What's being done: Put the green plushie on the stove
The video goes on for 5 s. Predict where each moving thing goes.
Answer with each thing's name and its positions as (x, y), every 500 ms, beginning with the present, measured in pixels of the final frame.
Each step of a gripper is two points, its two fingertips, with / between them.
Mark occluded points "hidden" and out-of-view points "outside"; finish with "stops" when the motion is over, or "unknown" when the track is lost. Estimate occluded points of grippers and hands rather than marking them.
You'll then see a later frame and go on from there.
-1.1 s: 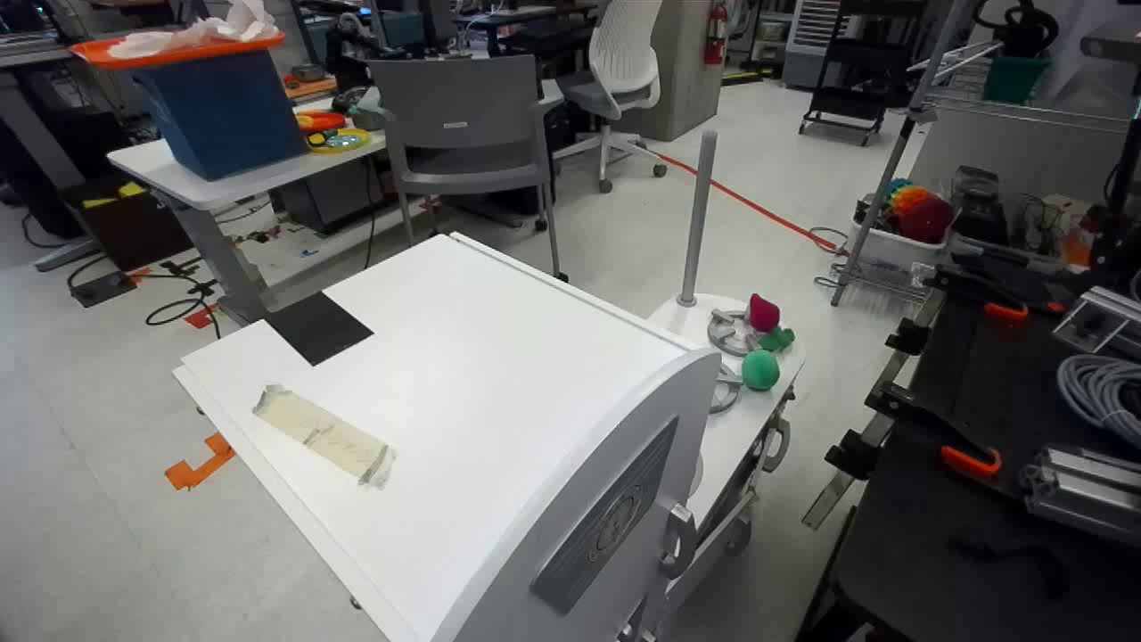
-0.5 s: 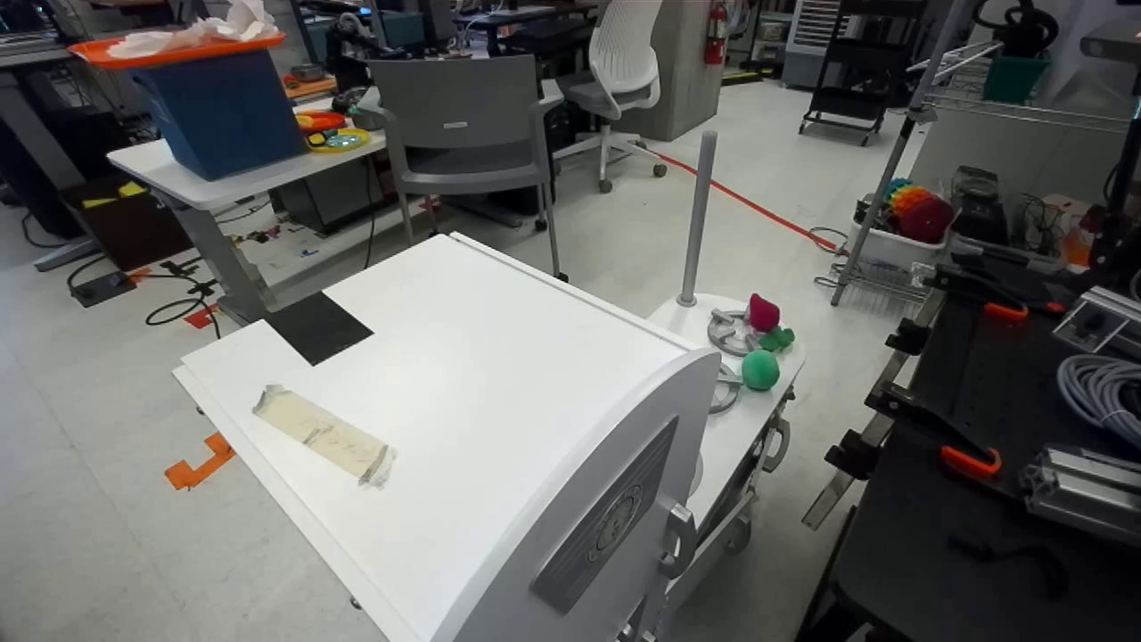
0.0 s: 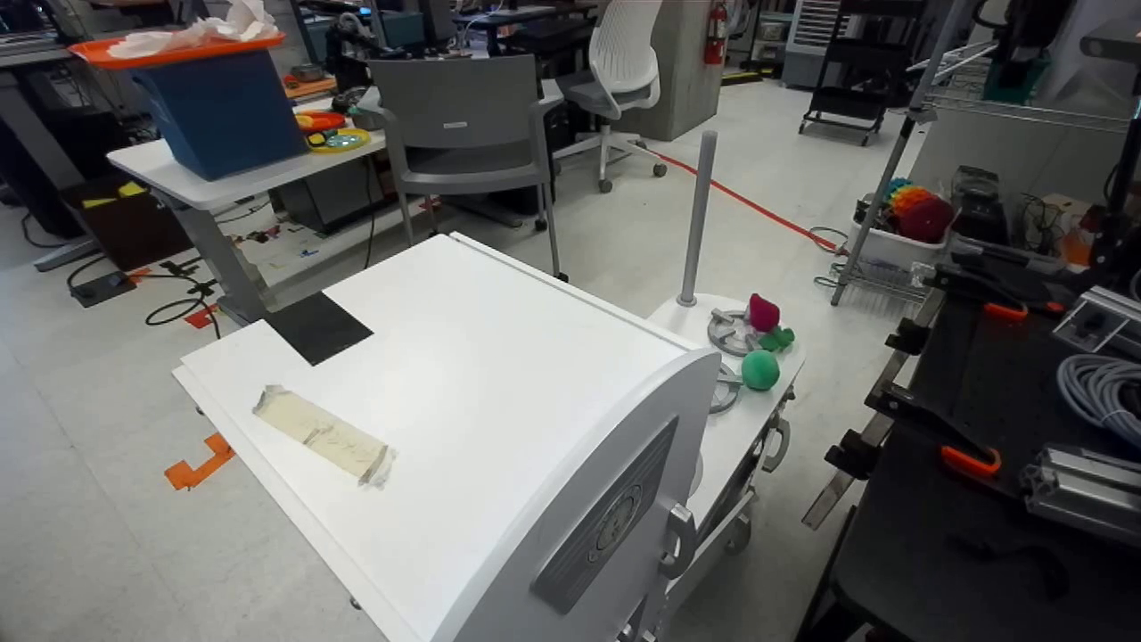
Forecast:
round green plushie: (759, 369) (759, 369) (759, 369) (759, 369) (759, 369) (759, 371) (758, 369) (751, 364) (729, 357) (716, 354) (713, 366)
gripper: (1005, 62)/(1009, 86) (896, 182)/(890, 206) (801, 253)/(788, 278) (774, 305)/(759, 330) (773, 345)/(757, 371) (765, 367)/(754, 385) (762, 373)/(757, 382) (754, 364)/(750, 372) (727, 357)/(723, 365) (715, 353)/(712, 360) (712, 364)/(709, 372)

